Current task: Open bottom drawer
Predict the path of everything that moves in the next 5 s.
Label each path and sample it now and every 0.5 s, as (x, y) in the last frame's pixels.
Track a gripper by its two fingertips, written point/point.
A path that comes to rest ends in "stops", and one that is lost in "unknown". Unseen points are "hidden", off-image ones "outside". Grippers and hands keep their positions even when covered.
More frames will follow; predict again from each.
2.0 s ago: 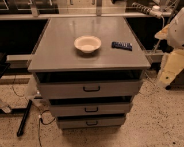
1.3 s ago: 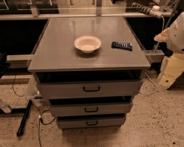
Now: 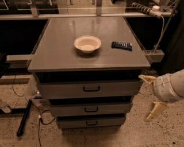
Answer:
robot gripper with yellow fingers: (139, 76)/(146, 121) (139, 77)/(146, 121) (137, 82)/(142, 122) (135, 88)/(138, 125) (132, 92)/(134, 126) (129, 96)/(129, 128) (125, 102)/(125, 134) (123, 111)/(123, 141) (121, 117)/(121, 146) (118, 118)/(119, 146) (118, 117)/(119, 145)

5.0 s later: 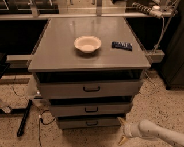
grey drawer with black handle: (91, 121) (91, 121) (91, 121) (91, 121) (91, 121) (91, 121) (91, 121) (91, 122) (91, 123) (91, 124) (91, 125)
robot gripper with yellow fingers: (118, 117)/(119, 145) (118, 114)/(118, 140) (119, 114)/(117, 137) (120, 113)/(116, 135) (118, 113)/(113, 134) (115, 114)/(111, 133) (114, 114)/(110, 133) (113, 114)/(109, 130) (109, 116)/(108, 127) (111, 119)/(110, 126) (112, 121)/(111, 127)

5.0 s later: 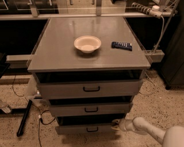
robot gripper with yellow fingers: (112, 121)/(111, 127) (113, 123)/(112, 130) (112, 123)/(112, 130) (114, 118)/(112, 136) (115, 119)/(112, 135) (114, 122)/(113, 131) (114, 126)/(113, 132) (114, 126)/(113, 132) (114, 126)/(113, 132) (115, 124)/(114, 134) (117, 119)/(114, 142)

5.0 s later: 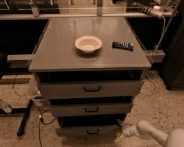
grey drawer with black handle: (92, 126) (92, 127) (91, 128) (92, 129) (92, 130) (92, 130) (92, 130) (92, 130) (92, 131) (92, 132) (92, 133)
robot gripper with yellow fingers: (117, 119)/(114, 142) (117, 121)/(115, 139) (116, 126)/(115, 133) (116, 128)/(116, 136) (116, 130)/(116, 137) (116, 132)/(116, 138) (116, 132)/(116, 138) (118, 127)/(118, 145) (119, 128)/(118, 146) (118, 132)/(118, 145) (118, 136)/(118, 144)

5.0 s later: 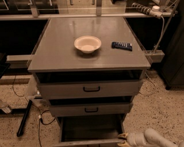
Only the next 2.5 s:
robot gripper with yellow fingers: (118, 136)/(118, 144) (119, 140)/(119, 146) (119, 142)/(119, 146) (119, 143)/(119, 146) (120, 141)/(120, 146) (120, 139)/(120, 146)

